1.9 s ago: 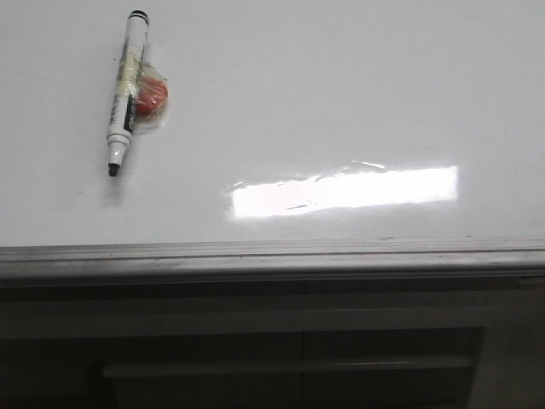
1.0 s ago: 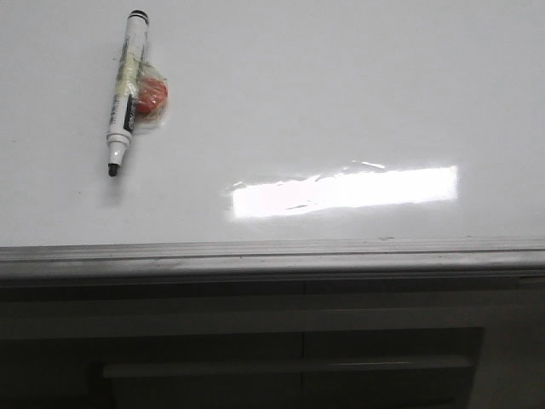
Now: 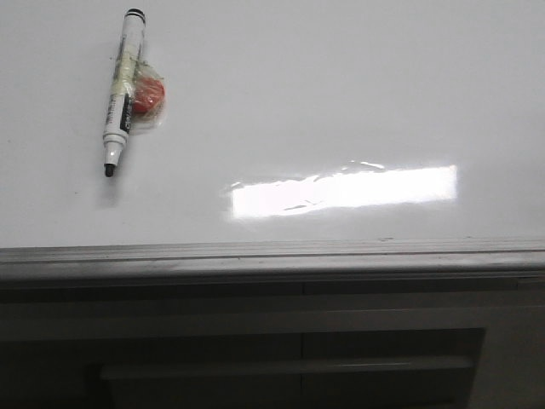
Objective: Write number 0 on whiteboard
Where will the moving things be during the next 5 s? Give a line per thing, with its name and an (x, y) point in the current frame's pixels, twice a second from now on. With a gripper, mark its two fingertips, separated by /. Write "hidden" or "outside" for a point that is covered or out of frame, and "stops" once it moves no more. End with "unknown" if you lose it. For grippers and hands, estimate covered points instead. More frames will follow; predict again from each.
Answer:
white marker with taped red magnet: (129, 91) (131, 92) (132, 92) (147, 90) (198, 10) (162, 26) (136, 40) (119, 53) (111, 47) (377, 26) (481, 4)
left gripper: outside outside (139, 87)/(93, 105) (157, 152)/(122, 158) (181, 101)/(153, 95) (103, 129)/(111, 94) (52, 148)/(82, 95) (34, 148)/(62, 100) (26, 109)/(30, 89) outside outside
right gripper: outside outside outside outside outside outside outside (122, 30)/(151, 20) (145, 17)/(162, 13) outside outside

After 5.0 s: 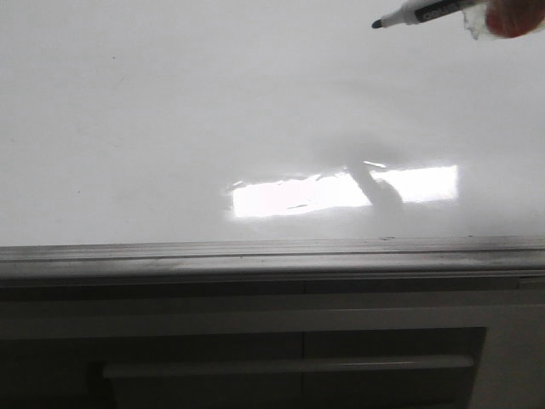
white marker with taped red magnet: (481, 4) (432, 77) (409, 103) (408, 124) (464, 107) (482, 99) (442, 105) (403, 111) (371, 50) (345, 2) hidden
right gripper: outside (435, 60)/(448, 69) (415, 91)/(429, 96) (418, 115)/(432, 117) (478, 96)/(490, 100) (494, 89)/(506, 92) (447, 102)/(459, 100) (399, 114)/(412, 107) outside outside outside

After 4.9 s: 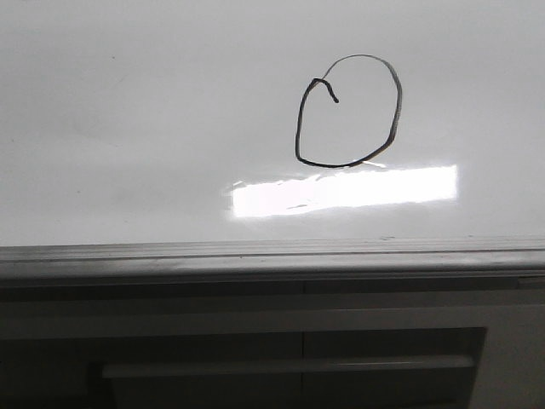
white marker with taped red magnet: hidden hidden hidden hidden (195, 51) (204, 115) (211, 163) stops
left gripper: outside (72, 0)/(49, 36) (153, 0)/(129, 26) (180, 51)/(155, 68) (206, 102)/(181, 111) (232, 106)/(187, 116) (235, 94)/(170, 108) (216, 85)/(143, 100) outside outside outside

